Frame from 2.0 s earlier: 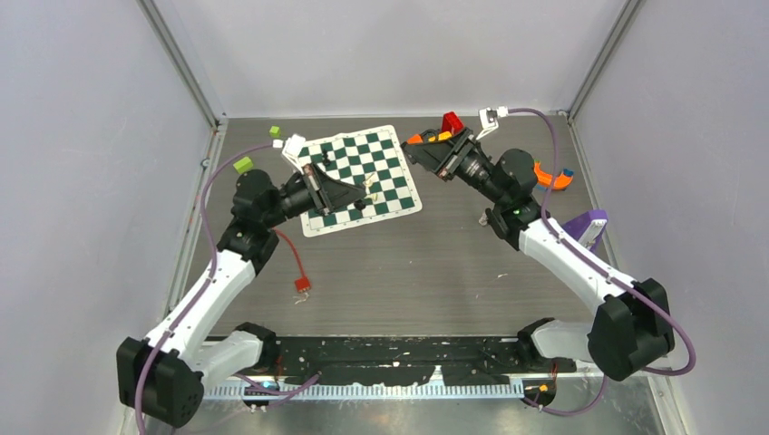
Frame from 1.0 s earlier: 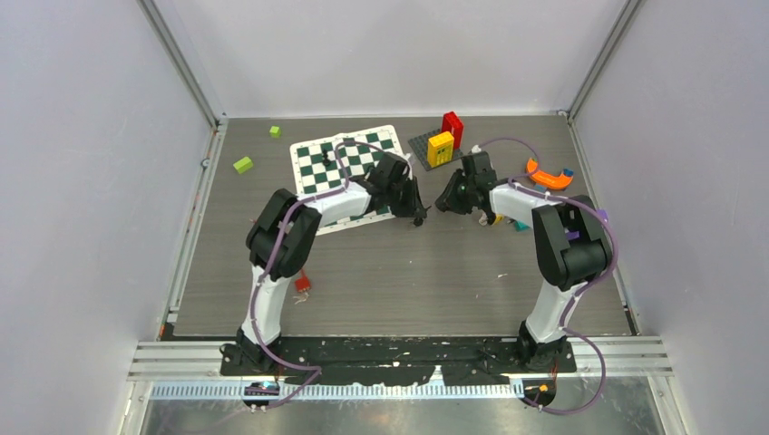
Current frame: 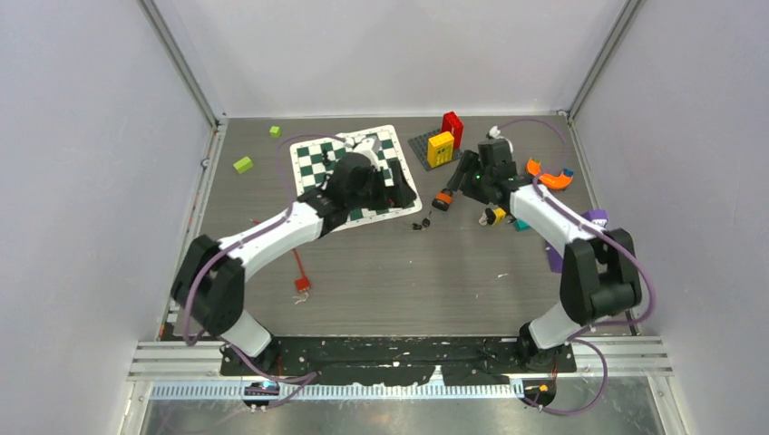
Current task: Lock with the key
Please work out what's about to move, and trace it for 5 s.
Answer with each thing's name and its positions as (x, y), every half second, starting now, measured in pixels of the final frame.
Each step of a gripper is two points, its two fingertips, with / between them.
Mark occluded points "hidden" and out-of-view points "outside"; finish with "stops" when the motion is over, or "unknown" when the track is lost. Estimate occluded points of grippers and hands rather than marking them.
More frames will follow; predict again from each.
yellow padlock: (495, 216) (495, 216) (495, 216) (477, 203) (432, 147) (407, 165) (393, 170) (389, 169) (387, 168) (382, 178) (379, 181)
silver keys on a ring: (483, 220) (483, 220) (483, 220) (466, 214) (430, 170) (403, 191) (391, 197) (389, 197) (388, 198) (381, 205) (376, 205)
robot's left gripper: (385, 197)/(414, 195) (333, 186)/(370, 189) (326, 194)/(363, 197) (328, 192)/(364, 196) (367, 179)/(391, 192) (376, 165)/(391, 186) (385, 166)/(389, 176) (384, 171)/(388, 177) (384, 172)/(385, 173) (375, 173)/(376, 174) (370, 175)/(371, 176)
robot's right gripper: (450, 185)/(469, 193) (499, 196)/(517, 208) (492, 212)/(503, 220) (481, 211)/(489, 216) (433, 146)/(437, 146) (406, 167)/(406, 159) (395, 174)/(393, 166) (388, 172)/(387, 166) (388, 171)/(385, 163) (377, 166)/(378, 163) (378, 174)/(380, 173)

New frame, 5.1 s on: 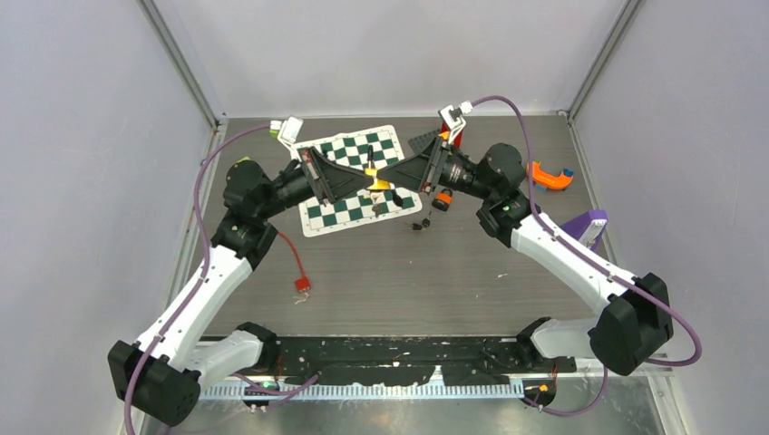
yellow padlock: (379, 181) (379, 185) (380, 193) (379, 208) (378, 209) (377, 210) (373, 206) (366, 193) (359, 179) stops
silver keys on a ring: (375, 205) (375, 205) (374, 217) (372, 239) (370, 240) (369, 240) (365, 243) hidden hidden hidden hidden
robot's left gripper: (371, 177)/(372, 177) (370, 183)/(371, 183) (372, 190)/(373, 191) (372, 209)/(372, 210) (372, 210)/(371, 211) (371, 209)/(370, 211) (375, 198)/(369, 206) (366, 181)/(362, 199) (364, 166)/(377, 197) (365, 168)/(374, 190) (363, 172)/(366, 180)
robot's right gripper: (378, 173)/(380, 171) (381, 172)/(382, 171) (383, 171)/(387, 166) (383, 187)/(375, 167) (385, 194)/(380, 184) (379, 191)/(374, 183) (373, 185)/(372, 183) (374, 169)/(374, 167) (370, 160)/(370, 159) stops

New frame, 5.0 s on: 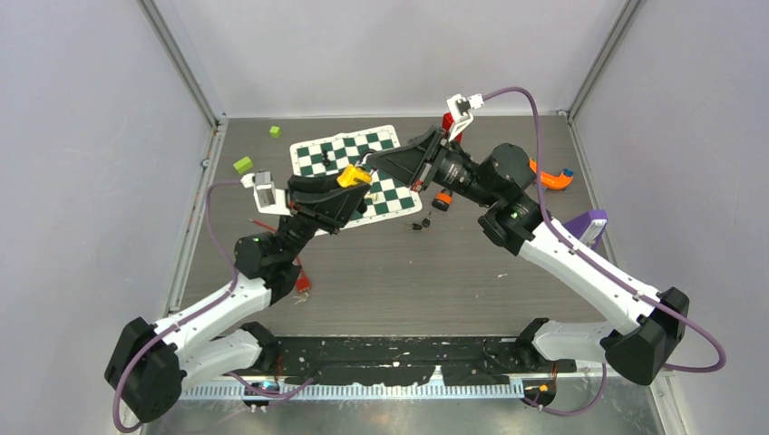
yellow padlock: (356, 175) (355, 170) (354, 162) (368, 172) (368, 184) (364, 190) (367, 188) (370, 189) (372, 194) stops
robot's left gripper: (363, 173)/(366, 180) (362, 172)/(365, 180) (358, 162)/(362, 168) (373, 177)/(375, 179) (372, 189)/(371, 191) (371, 195)/(368, 198) (374, 195)/(372, 198) (391, 208)/(389, 212) stops
robot's right gripper: (369, 158)/(370, 157) (369, 158)/(369, 157) (379, 164)/(387, 154) (388, 169)/(395, 160) (392, 172)/(392, 171) (388, 180)/(389, 179) (381, 179)/(381, 178) (370, 168)/(371, 167) (380, 180)/(392, 168) (376, 196)/(383, 183) (369, 183)/(371, 177)

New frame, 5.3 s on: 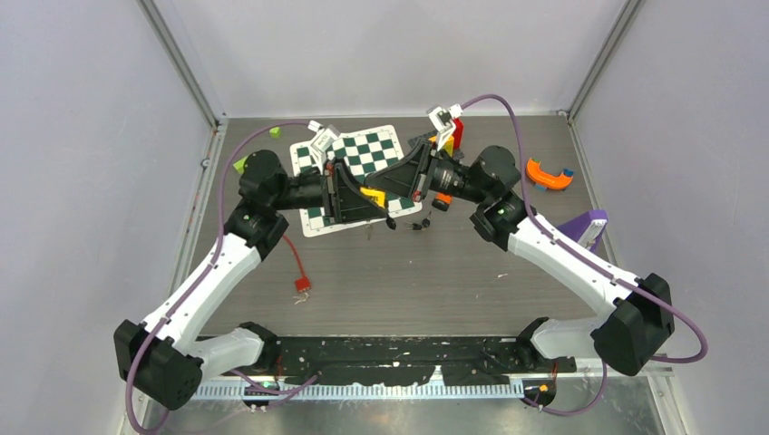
yellow padlock: (374, 196) (375, 191) (377, 186) (379, 187) (384, 187) (394, 174) (450, 215) (477, 243) (479, 256) (483, 263) (483, 263)
silver keys on a ring: (369, 228) (371, 223) (373, 219) (374, 220) (371, 224) (371, 233) (423, 248) (450, 268) (459, 275) (466, 269) (466, 269)
robot's left gripper: (387, 207)/(387, 211) (383, 199)/(384, 207) (379, 207)/(379, 208) (378, 212)/(378, 213) (375, 221)/(375, 222) (373, 231)/(373, 232) (419, 250)/(420, 250) (462, 266)/(463, 267) (461, 269)/(462, 269) (455, 265)/(472, 264) (427, 256)/(451, 259)
robot's right gripper: (366, 181)/(366, 179) (369, 173)/(370, 173) (375, 164)/(376, 163) (379, 167)/(380, 166) (385, 166)/(386, 165) (398, 152)/(399, 151) (465, 193)/(467, 194) (484, 231)/(486, 232) (483, 250)/(485, 251) (482, 249)/(493, 259) (489, 236)/(509, 255)

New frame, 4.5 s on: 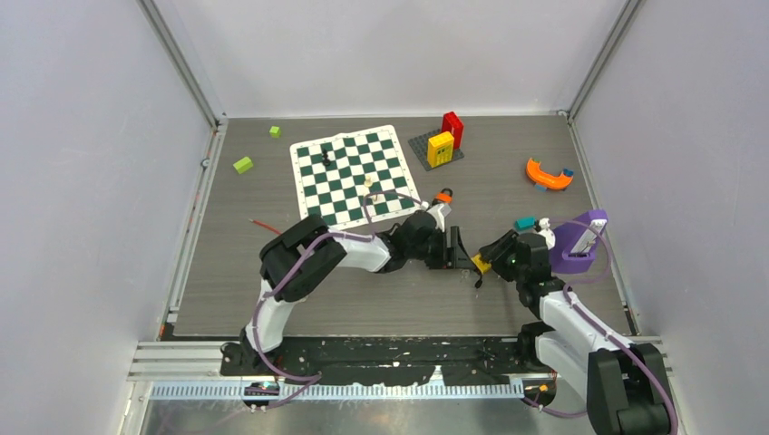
robot's left gripper: (457, 265)/(472, 264) (429, 257)/(452, 260) (385, 226)/(418, 238) (324, 232)/(359, 236) (283, 255)/(318, 245) (283, 280)/(305, 269) (287, 271)/(305, 261) (291, 264)/(302, 259) (293, 271)/(306, 265) (292, 285)/(310, 276) (302, 282)/(306, 281)
robot's right gripper: (482, 249)/(493, 259) (488, 238)/(508, 256) (495, 226)/(519, 245) (497, 234)/(523, 255) (493, 239)/(520, 259) (488, 242)/(514, 260) (479, 243)/(503, 259) (481, 233)/(504, 249) (483, 226)/(506, 241) stops

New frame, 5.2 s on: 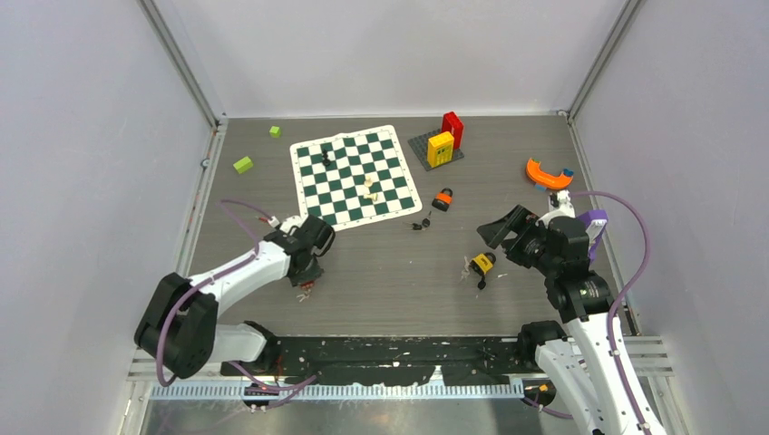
red cable lock: (298, 256) (311, 225) (339, 207) (414, 211) (431, 205) (445, 190) (458, 176) (473, 184) (478, 193) stops
robot's left gripper: (303, 280)/(310, 277) (312, 255)/(321, 253) (333, 242)/(341, 242) (384, 245)/(390, 252) (392, 240)/(401, 252) (379, 216)/(403, 250) (401, 212)/(428, 244) (416, 196)/(444, 229) (440, 211)/(459, 239) (448, 217)/(457, 229) (447, 221)/(451, 225)
robot's right gripper: (480, 229)/(502, 242) (470, 226)/(492, 236) (445, 227)/(464, 232) (420, 201)/(441, 200) (431, 192)/(432, 192) (440, 171)/(441, 171) (457, 155)/(458, 156) (476, 167)/(477, 169) (485, 178)/(486, 180) (492, 179)/(493, 181) (492, 179)/(494, 182)

